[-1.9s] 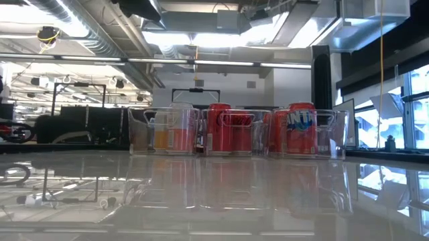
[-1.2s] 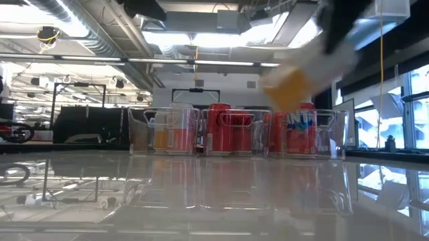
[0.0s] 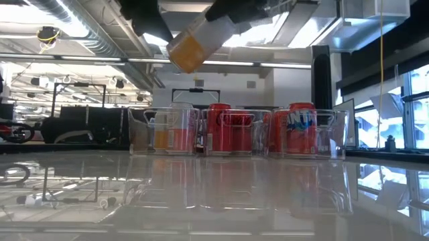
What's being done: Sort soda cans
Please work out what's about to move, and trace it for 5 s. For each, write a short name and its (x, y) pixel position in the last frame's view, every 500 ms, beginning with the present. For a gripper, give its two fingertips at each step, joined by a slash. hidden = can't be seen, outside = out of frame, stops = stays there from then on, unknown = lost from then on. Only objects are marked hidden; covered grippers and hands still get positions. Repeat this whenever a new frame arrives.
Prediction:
white and yellow soda can: (201, 42) (193, 44) (182, 50) (164, 68) (155, 102) (153, 124) (153, 128) stops
robot's left gripper: (173, 42)/(173, 42) (174, 42)/(174, 42) (157, 29)/(157, 29) (140, 26)/(141, 26) (139, 37)/(139, 37) (140, 37)/(140, 37) (140, 37)/(140, 37) (142, 34)/(142, 34) (148, 24)/(148, 24) (155, 11)/(155, 11) (146, 29)/(146, 29)
robot's right gripper: (211, 17)/(216, 26) (192, 8)/(199, 17) (185, 19)/(194, 26) (163, 40)/(174, 45) (153, 82)/(164, 84) (149, 106)/(161, 107) (144, 103)/(162, 105) (157, 48)/(171, 56) (222, 23)/(225, 30) (270, 36)/(269, 42) (307, 35)/(305, 40)

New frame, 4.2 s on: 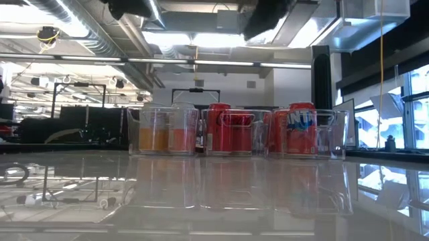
robot's left gripper: (151, 16)/(151, 16) (155, 13)/(155, 13) (142, 33)/(142, 33) (130, 55)/(130, 55) (116, 63)/(116, 63) stops
robot's right gripper: (244, 34)/(245, 39) (288, 29)/(285, 36) (315, 44)/(313, 47) (331, 61)/(331, 62) (339, 64)/(338, 64) stops

